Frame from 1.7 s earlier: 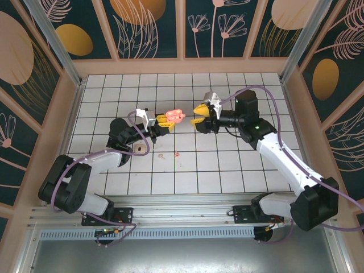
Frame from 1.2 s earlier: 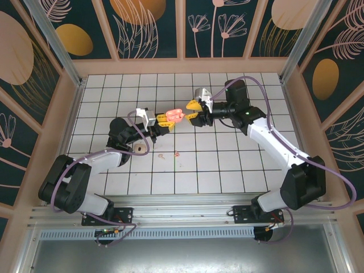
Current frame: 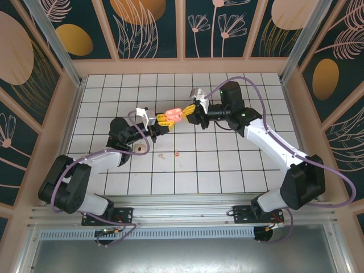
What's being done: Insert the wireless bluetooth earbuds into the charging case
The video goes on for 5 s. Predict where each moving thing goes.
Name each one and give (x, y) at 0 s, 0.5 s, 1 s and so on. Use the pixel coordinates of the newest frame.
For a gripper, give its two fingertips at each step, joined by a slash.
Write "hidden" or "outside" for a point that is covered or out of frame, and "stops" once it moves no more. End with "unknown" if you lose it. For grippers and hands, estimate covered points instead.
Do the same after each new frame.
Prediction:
pink earbud: (181, 115) (179, 113) (176, 111) (175, 110) (175, 110) hidden hidden (176, 113) stops
robot's right gripper: (182, 115)/(183, 114) (180, 114)/(181, 113) (177, 113)/(179, 111) (176, 113)/(178, 112) (172, 115)/(178, 112) (170, 117)/(178, 112) (173, 111)/(182, 107) (186, 106)/(189, 106) (183, 113)/(184, 114) (179, 116)/(180, 116) (176, 115)/(177, 116)

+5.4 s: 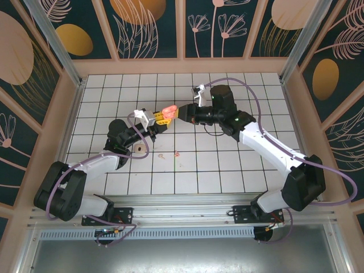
pink charging case: (169, 113) (168, 113) (161, 117) (149, 121) (144, 121) stops
pink earbud: (173, 113) (173, 113) (166, 116) (152, 120) (147, 119) stops
robot's left gripper: (169, 116)/(170, 119) (168, 116)/(170, 119) (165, 121)/(166, 122) (147, 125)/(149, 126) (145, 126)/(147, 126) stops
robot's right gripper: (175, 114)/(177, 115) (180, 114)/(184, 115) (181, 119)/(186, 120) (174, 143)/(182, 143) (169, 150)/(176, 149) (165, 152)/(172, 152) (169, 151)/(176, 151) (177, 156)/(185, 156) (178, 151)/(187, 149) (177, 154)/(185, 153) (179, 159)/(186, 158)

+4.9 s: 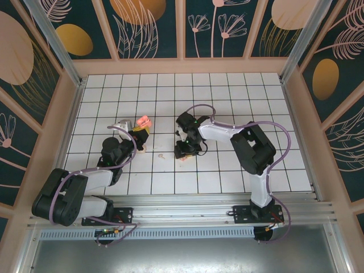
pink charging case: (143, 123) (144, 122) (144, 122) (144, 122) (144, 122) (144, 122) (145, 122) (146, 122) (152, 119) (158, 117) (162, 115)
robot's left gripper: (145, 127)/(147, 127) (145, 127)/(147, 127) (146, 126)/(148, 126) (145, 126)/(147, 126) (145, 126)/(147, 127) (145, 126)/(147, 127) (145, 126)/(147, 127) (146, 126)/(148, 127) (159, 125)/(161, 127) (164, 120)/(166, 122) (163, 118)/(165, 120)
robot's right gripper: (179, 158)/(186, 156) (179, 162)/(186, 161) (175, 147)/(184, 145) (173, 151)/(182, 147) (175, 156)/(183, 152) (178, 160)/(185, 157) (180, 160)/(185, 157) (180, 156)/(184, 154) (176, 118)/(180, 118) (164, 111)/(168, 111) (162, 111)/(166, 111)

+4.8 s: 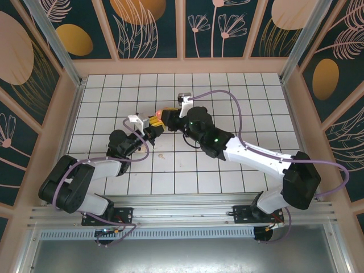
pink charging case: (162, 115) (162, 114) (163, 112) (164, 114) (165, 115) (165, 115) (166, 115) (168, 116) (170, 117) (172, 118) (173, 118)
robot's left gripper: (163, 118)/(165, 120) (163, 117)/(165, 119) (163, 116)/(165, 118) (164, 117)/(166, 119) (165, 119)/(167, 121) (165, 119)/(167, 121) (165, 119)/(167, 121) (165, 117)/(167, 119) (166, 117)/(167, 120) (171, 120)/(173, 123) (173, 121)/(174, 124)
robot's right gripper: (163, 111)/(166, 110) (161, 113)/(165, 112) (160, 113)/(163, 112) (160, 116)/(164, 115) (161, 118)/(166, 117) (161, 118)/(168, 117) (161, 116)/(170, 116) (162, 114)/(172, 112) (167, 109)/(179, 108) (174, 106)/(183, 105) (169, 111)/(176, 110)

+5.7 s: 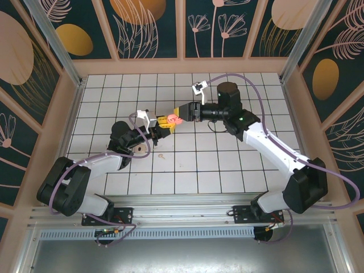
pink charging case: (174, 119) (174, 119) (175, 118) (174, 117) (174, 117) (175, 118) (175, 120) (178, 120) (183, 120) (189, 123) (195, 129)
robot's left gripper: (173, 121)/(175, 124) (173, 121)/(175, 123) (174, 121)/(175, 123) (174, 121)/(175, 123) (174, 121)/(175, 124) (175, 122)/(175, 124) (176, 122)/(176, 125) (176, 115)/(177, 117) (177, 120)/(179, 120) (195, 126)/(197, 126) (200, 130)/(202, 130)
robot's right gripper: (175, 111)/(180, 110) (176, 114)/(186, 106) (172, 119)/(183, 110) (175, 115)/(187, 107) (175, 116)/(185, 107) (172, 116)/(178, 110) (178, 118)/(181, 113) (191, 104)/(199, 102) (203, 99)/(213, 102) (211, 111)/(220, 114) (214, 117)/(224, 120)

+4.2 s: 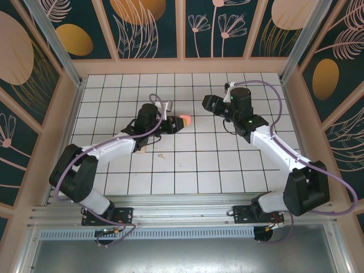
pink charging case: (185, 120) (191, 125) (198, 131) (202, 135) (200, 137) stops
robot's left gripper: (183, 123)/(184, 122) (200, 130)/(202, 129) (202, 131)/(204, 131) (200, 137)/(202, 136) (197, 139)/(202, 138) (187, 134)/(195, 133) (154, 134)/(165, 134) (138, 143)/(152, 144) (131, 148)/(144, 147) (133, 149)/(146, 149) (135, 150)/(147, 150)
robot's right gripper: (205, 99)/(214, 103) (213, 112)/(224, 115) (214, 118)/(224, 120) (216, 123)/(225, 126) (215, 123)/(225, 126) (214, 124)/(224, 127) (211, 123)/(221, 126) (206, 126)/(217, 128) (205, 126)/(216, 128) stops

